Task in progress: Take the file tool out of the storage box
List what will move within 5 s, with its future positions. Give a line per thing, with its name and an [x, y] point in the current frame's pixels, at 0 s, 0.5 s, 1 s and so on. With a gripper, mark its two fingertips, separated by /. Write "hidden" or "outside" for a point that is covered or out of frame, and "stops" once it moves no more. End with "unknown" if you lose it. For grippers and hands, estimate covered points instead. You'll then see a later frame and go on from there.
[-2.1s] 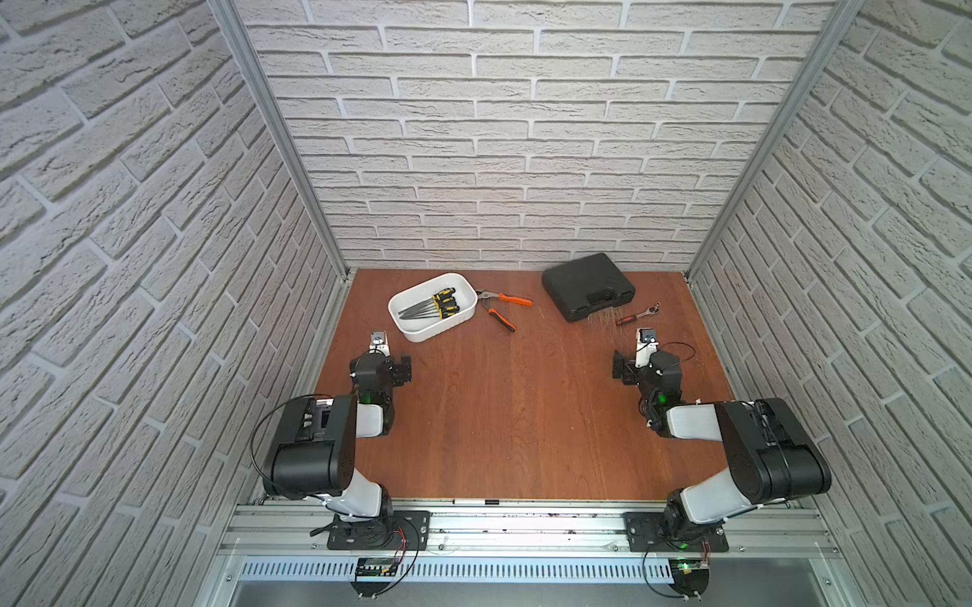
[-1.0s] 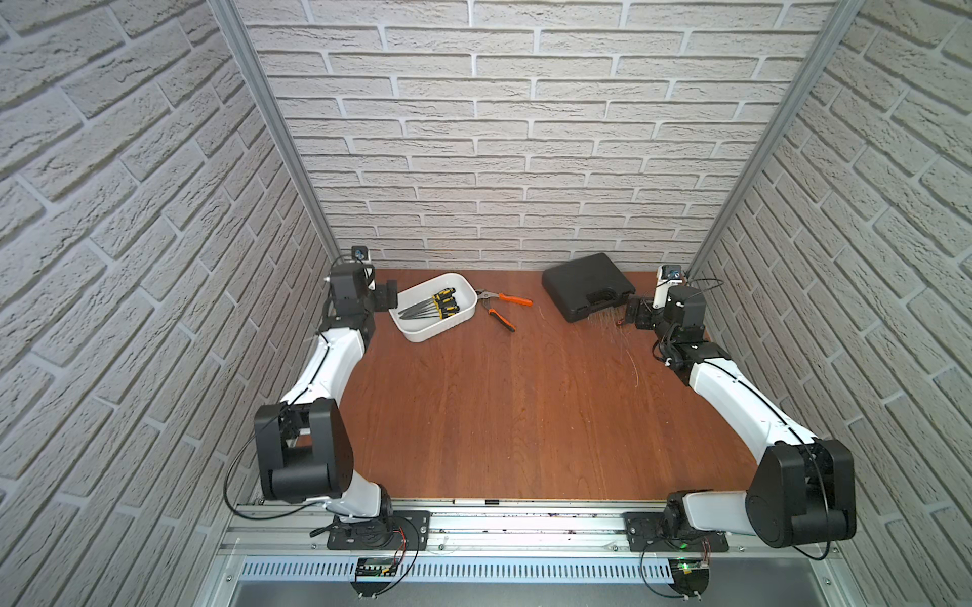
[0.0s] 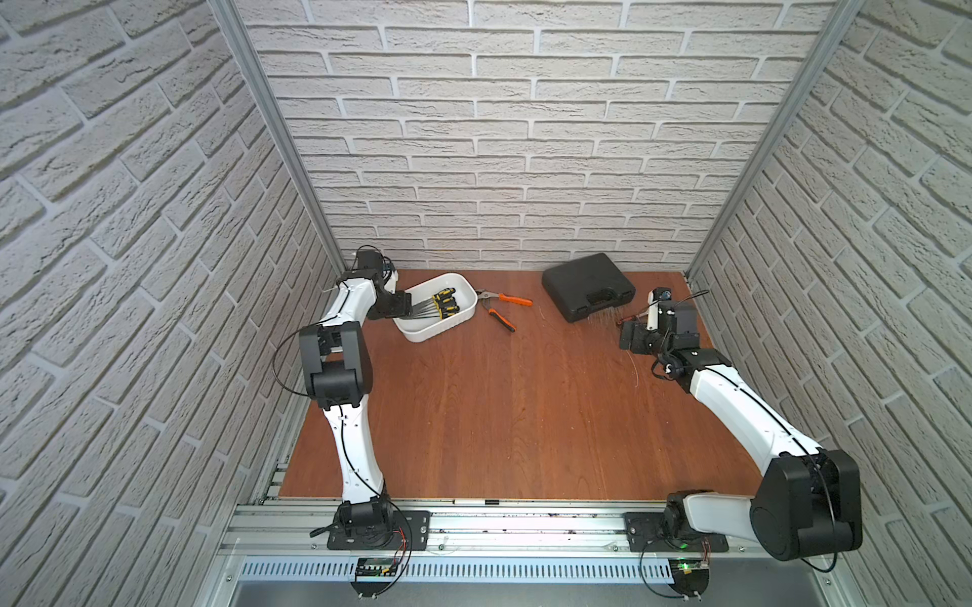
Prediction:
white storage box: [433, 307] [434, 307] [442, 323] [461, 349] [480, 359] [491, 366] [491, 366] [490, 365] [487, 361] [469, 361] [463, 356]
file with black and yellow handle: [430, 303] [431, 303] [444, 322] [472, 352] [490, 362] [501, 369] [501, 369] [500, 369] [491, 367] [475, 369] [470, 365]
file with black and yellow handle: [431, 307] [433, 307] [444, 326] [469, 356] [486, 366] [497, 372] [497, 372] [496, 372] [487, 370] [469, 369] [463, 364]
file with black and yellow handle: [431, 310] [433, 310] [443, 327] [464, 359] [482, 369] [492, 375] [492, 375] [491, 374] [481, 372] [463, 370] [457, 364]
file with black and yellow handle: [428, 300] [430, 300] [445, 316] [476, 348] [496, 361] [507, 369] [507, 369] [507, 368] [501, 366] [484, 367] [477, 365]
file with black and yellow handle: [433, 311] [434, 311] [443, 330] [461, 362] [477, 371] [486, 376] [486, 376] [485, 376] [477, 374] [458, 371] [451, 364]
file with black and yellow handle: [434, 314] [436, 314] [443, 334] [456, 365] [472, 374] [481, 379] [481, 379] [480, 379] [470, 376] [451, 371] [444, 364]
robot's left gripper: [388, 313]/[412, 311] [394, 321]/[406, 319] [401, 340]/[404, 339] [419, 346]/[422, 346] [448, 342]/[451, 343] [447, 335]/[468, 343] [427, 336]/[454, 335] [426, 356]/[453, 353] [423, 358]/[450, 355] [416, 358]/[445, 355] [410, 362]/[439, 358]
robot's right gripper: [621, 328]/[658, 332] [619, 329]/[655, 332] [613, 331]/[648, 333] [609, 331]/[644, 334] [592, 337]/[625, 337] [550, 341]/[580, 334] [523, 346]/[544, 335] [509, 354]/[521, 345] [512, 350]/[514, 349] [498, 356]/[500, 356] [485, 354]/[498, 355]

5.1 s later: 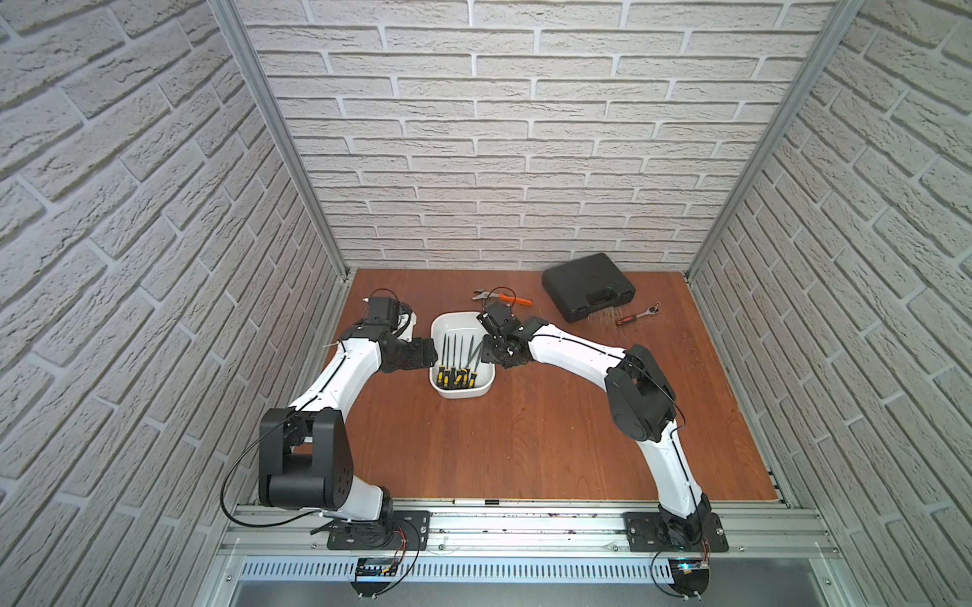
file with black and yellow handle: [469, 364] [469, 364] [469, 364] [469, 364] [469, 364] [468, 364] [467, 362] [493, 351] [524, 355] [546, 371] [544, 372]
robot's left gripper: [407, 362]/[437, 358] [394, 360]/[423, 352] [388, 363]/[417, 352] [389, 364]/[418, 353] [389, 366]/[418, 355] [389, 366]/[418, 355] [389, 367]/[418, 356] [389, 362]/[418, 351] [401, 360]/[430, 351] [408, 357]/[437, 349] [409, 355]/[438, 347]
robot's right gripper: [484, 354]/[501, 356] [467, 337]/[486, 335] [459, 367]/[477, 364] [452, 373]/[470, 370] [455, 381]/[469, 379] [457, 380]/[462, 379] [453, 374]/[458, 373] [467, 351]/[473, 350] [540, 364]/[545, 364] [543, 379]/[549, 379] [541, 381]/[546, 381]

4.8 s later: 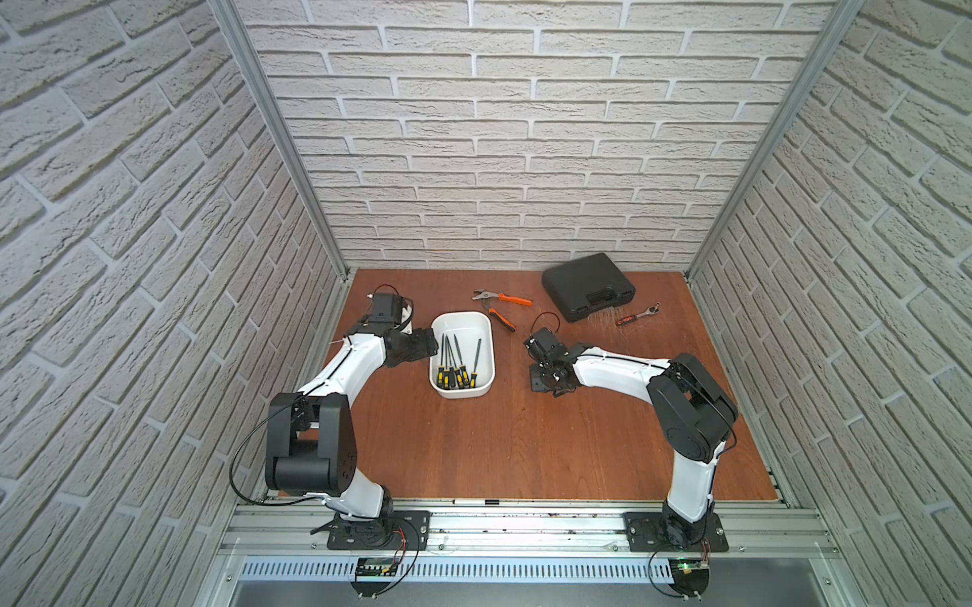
file with black and yellow handle: [462, 363] [462, 363] [462, 363] [462, 363] [462, 363] [462, 363] [462, 363] [462, 363] [462, 362] [463, 356] [467, 343]
robot's right gripper: [540, 382]/[546, 381] [537, 380]/[548, 379] [513, 338]/[525, 336] [459, 363]/[469, 359] [458, 368]/[467, 364] [457, 369]/[466, 365] [462, 368]/[470, 364] [461, 367]/[469, 364] [459, 366]/[467, 363] [465, 360]/[469, 359] [463, 351]/[467, 350]

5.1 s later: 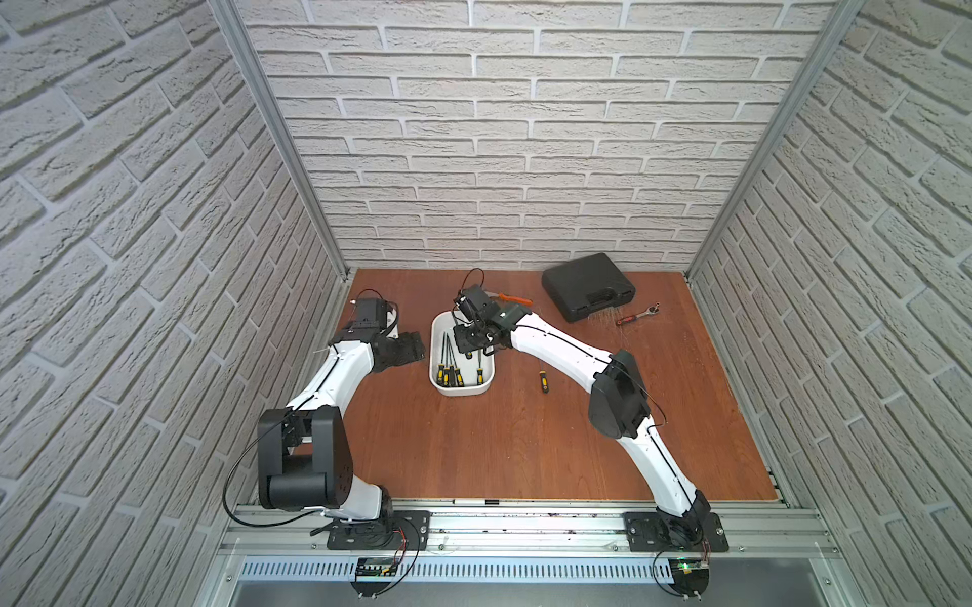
file with black and yellow handle: [468, 338] [527, 340] [562, 364] [557, 368] stops
robot's right gripper: [461, 342]/[466, 341] [520, 343]/[525, 342] [558, 368]/[564, 368] [552, 374]/[557, 373] [550, 373]/[555, 373] [548, 371]/[559, 370] [471, 335]/[482, 332] [454, 362]/[463, 360] [456, 378]/[466, 375] [458, 377]/[464, 375] [466, 362]/[470, 361]

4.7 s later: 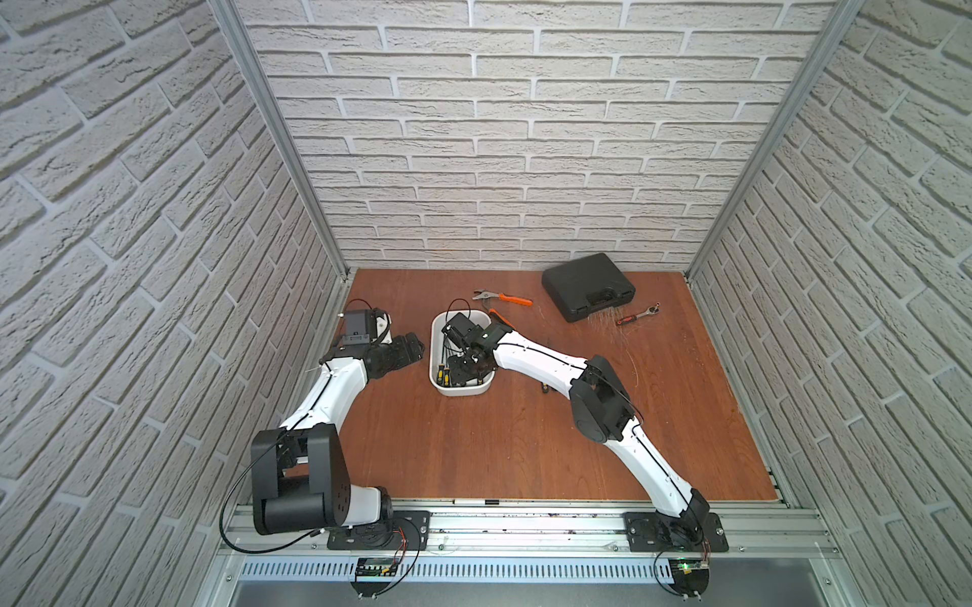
file with black and yellow handle: [454, 361] [458, 359] [462, 357] [461, 359] [460, 360] [460, 360] [460, 360] [460, 360] [460, 360] [461, 359] [475, 348]
robot's right gripper: [460, 374]/[464, 373] [469, 357]/[474, 356] [465, 362]/[475, 359] [463, 366]/[473, 363] [462, 372]/[468, 370] [465, 367]/[466, 367] [461, 362]/[468, 359] [462, 372]/[471, 369] [460, 374]/[470, 370] [463, 375]/[468, 373] [467, 366]/[473, 364]

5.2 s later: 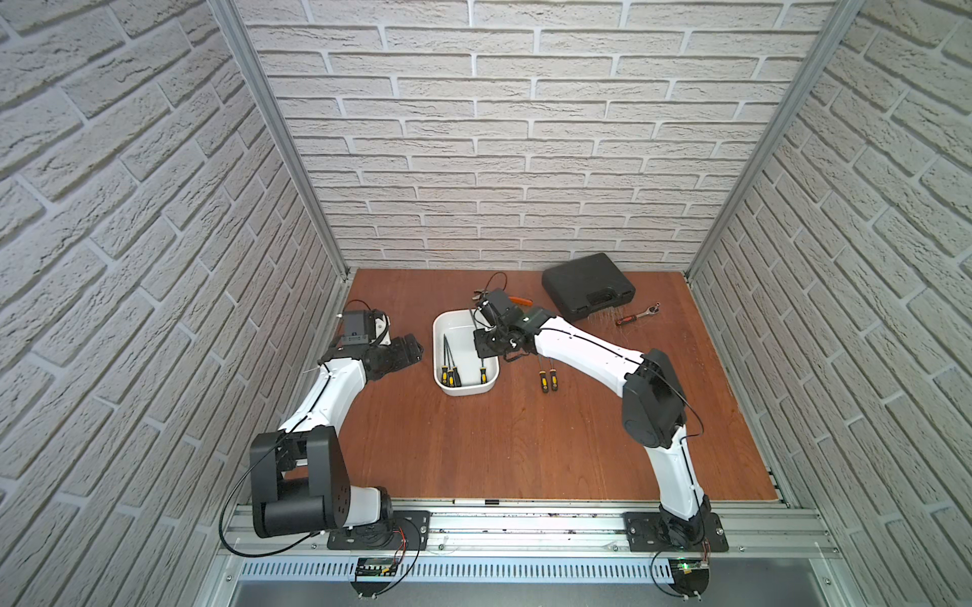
file with black and yellow handle: [484, 340] [557, 357] [571, 366] [568, 369] stops
robot's right gripper: [479, 347]/[485, 346] [551, 365]/[556, 365] [570, 376]/[575, 376] [565, 382]/[579, 382] [569, 381]/[575, 380] [568, 378]/[569, 378] [567, 371]/[574, 371] [474, 340]/[487, 336] [455, 372]/[468, 368] stops

